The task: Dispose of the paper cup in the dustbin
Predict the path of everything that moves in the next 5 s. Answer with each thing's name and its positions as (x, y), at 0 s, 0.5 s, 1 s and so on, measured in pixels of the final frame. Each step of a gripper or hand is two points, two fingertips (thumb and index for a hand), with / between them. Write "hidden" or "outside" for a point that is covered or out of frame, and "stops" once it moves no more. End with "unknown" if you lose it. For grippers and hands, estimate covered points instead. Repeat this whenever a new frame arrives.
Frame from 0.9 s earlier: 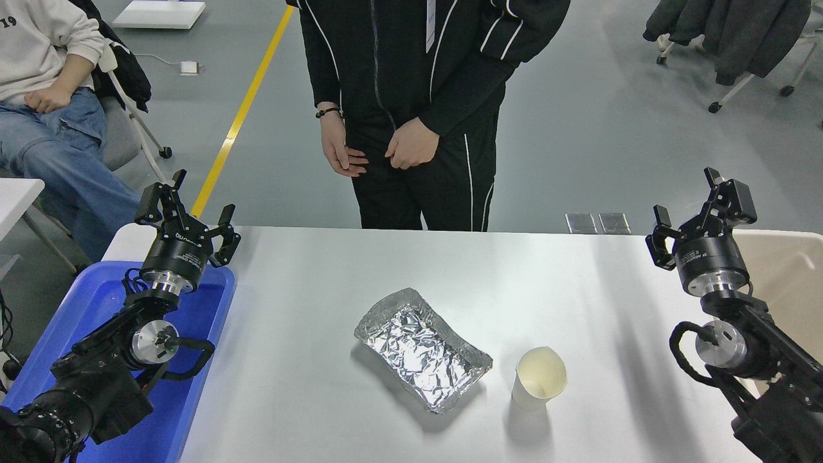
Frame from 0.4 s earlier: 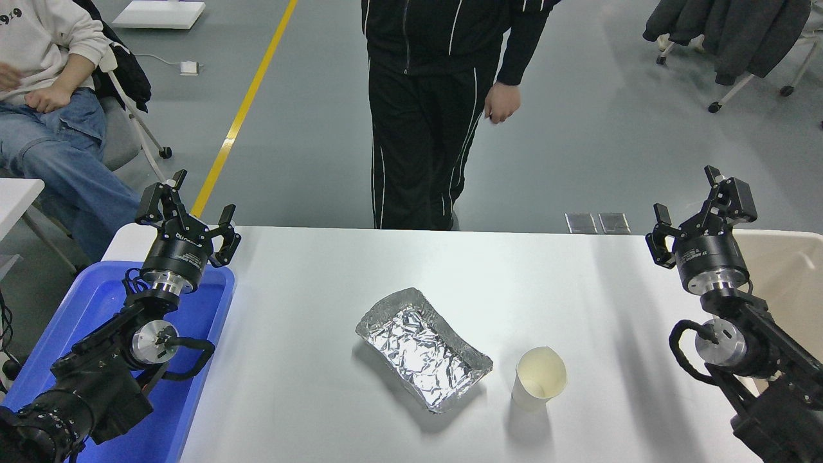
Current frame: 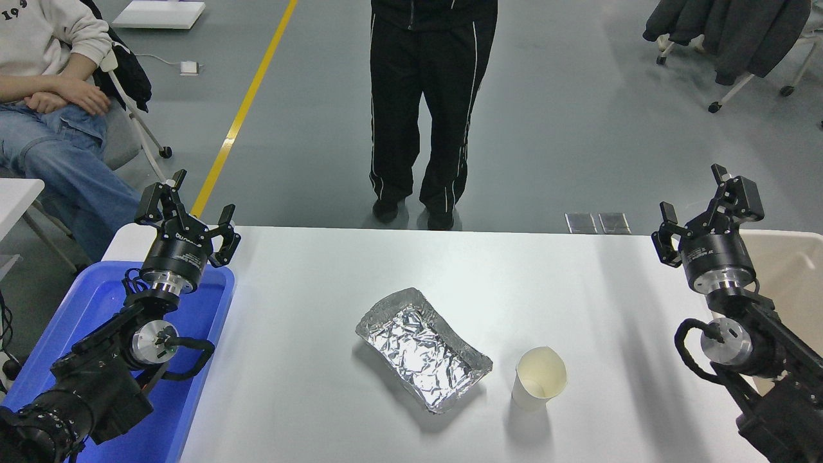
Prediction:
white paper cup: (539, 378) (539, 378) (539, 378) (539, 378) (539, 378) (539, 378) (539, 378) (539, 378) (542, 380) (557, 383) (562, 372)
robot's right gripper: (721, 162)/(672, 196) (741, 163)/(691, 198) (743, 168)/(694, 203) (750, 161)/(703, 198) (722, 159)/(711, 203) (618, 230)/(648, 248) (565, 327)/(607, 325) (543, 360)/(585, 350) (533, 373)/(563, 364) (563, 383)/(563, 383) (559, 374)/(559, 374)

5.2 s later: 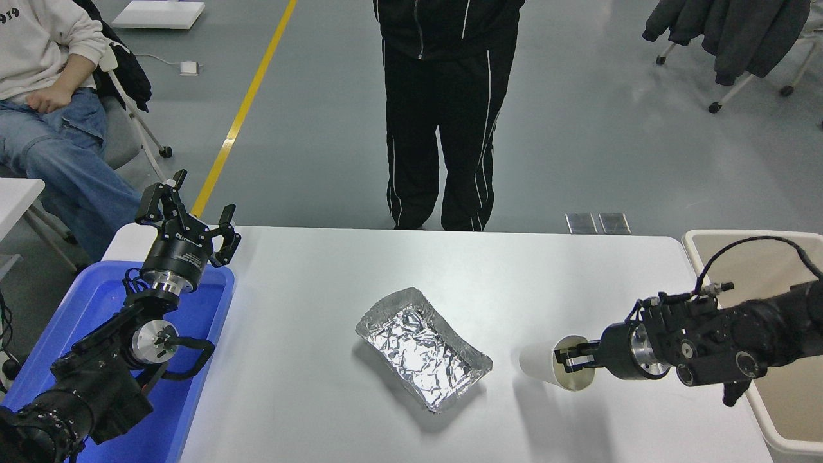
white paper cup: (558, 363) (559, 300) (616, 170) (691, 138) (784, 172) hidden (818, 322) (814, 325) hidden hidden hidden
seated person's right hand: (26, 96)/(30, 105) (26, 96)/(30, 105) (26, 96)/(30, 105) (26, 96)/(30, 105) (26, 96)/(30, 105) (26, 96)/(30, 105) (26, 96)/(30, 105) (41, 92)/(46, 101) (73, 81)/(79, 90) (58, 84)/(64, 91) outside
robot's right gripper: (554, 360)/(554, 360) (555, 287)/(555, 287) (610, 159)/(610, 159) (680, 127)/(680, 127) (812, 193)/(812, 193) outside outside outside outside (790, 80)/(775, 136) (757, 64)/(714, 116)

